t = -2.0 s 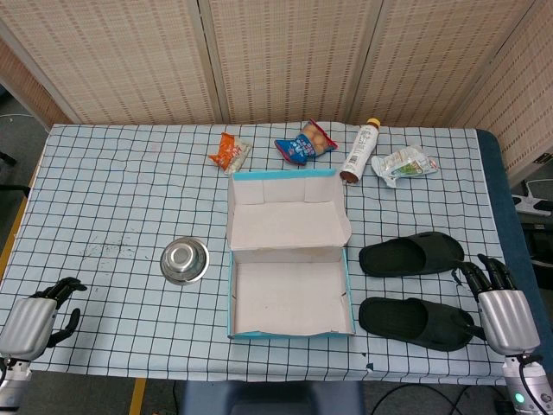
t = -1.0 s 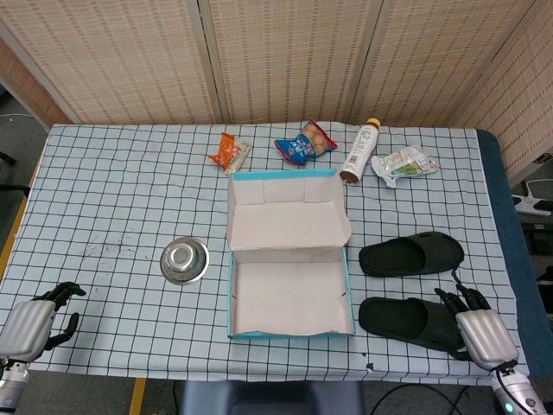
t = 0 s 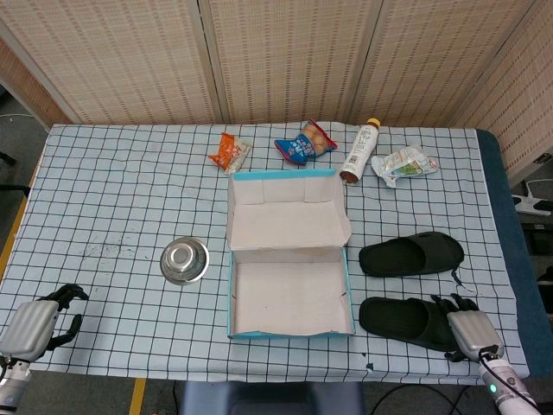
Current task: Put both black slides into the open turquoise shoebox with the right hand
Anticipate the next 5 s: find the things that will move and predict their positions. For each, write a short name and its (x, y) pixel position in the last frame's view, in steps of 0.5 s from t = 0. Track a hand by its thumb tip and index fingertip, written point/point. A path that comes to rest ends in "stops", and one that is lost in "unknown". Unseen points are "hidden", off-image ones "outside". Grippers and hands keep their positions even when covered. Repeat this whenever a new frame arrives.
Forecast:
black slide sandal: (416, 323) (419, 320) (419, 308) (372, 299) (297, 298) (284, 310) (298, 312) (291, 310) (286, 308) stops
right robot hand: (445, 355)/(431, 296) (450, 348)/(436, 299) (449, 338)/(440, 287) (411, 327)/(397, 275) (338, 320)/(317, 271) (321, 325)/(302, 281) (330, 326)/(313, 283) (330, 321)/(308, 267) (374, 302)/(358, 244) (417, 285)/(409, 230) (419, 276)/(416, 227)

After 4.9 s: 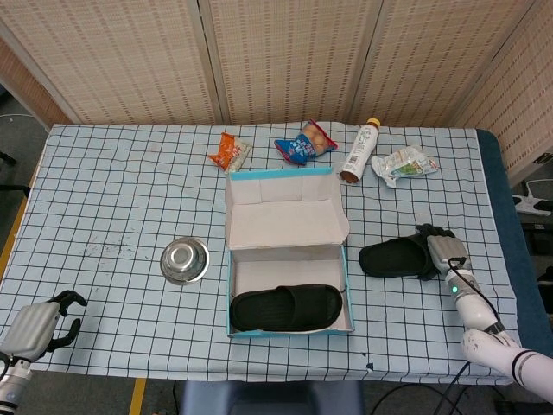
black slide sandal: (286, 308) (286, 308) (286, 308) (286, 308) (286, 308) (288, 308) (297, 310) (303, 309) (307, 310) (308, 313) (311, 322)
black slide sandal: (412, 255) (413, 249) (390, 255) (351, 261) (294, 268) (274, 273) (279, 277) (286, 277) (291, 278) (296, 282) (301, 294)
open turquoise shoebox: (288, 253) (288, 253) (288, 253) (288, 253) (288, 253) (289, 253) (295, 251) (301, 249) (305, 250) (306, 255) (310, 263)
right robot hand: (419, 277)/(416, 227) (419, 271)/(416, 227) (403, 282)/(394, 229) (370, 288)/(357, 233) (315, 288)/(299, 239) (293, 290)/(276, 245) (294, 294)/(276, 252) (299, 293)/(282, 252) (305, 295)/(288, 249) (313, 301)/(295, 253) (320, 307)/(304, 269)

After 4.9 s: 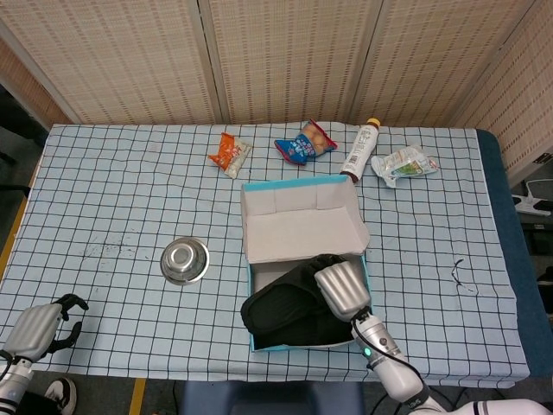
black slide sandal: (308, 322) (322, 324) (335, 322) (331, 315) (318, 309) (318, 309) (318, 309) (322, 309) stops
black slide sandal: (298, 293) (312, 295) (326, 292) (321, 283) (305, 277) (306, 279) (307, 281) (314, 282) (318, 281) stops
open turquoise shoebox: (308, 263) (318, 265) (330, 263) (324, 255) (307, 252) (307, 252) (307, 252) (311, 252) stops
right robot hand: (318, 307)/(302, 269) (328, 309)/(312, 271) (337, 307)/(321, 268) (335, 301)/(317, 258) (318, 300)/(299, 259) (300, 308)/(285, 276) (298, 310)/(286, 278) (304, 310)/(292, 276) (310, 305)/(297, 271) (338, 298)/(327, 261) (433, 297)/(428, 249)

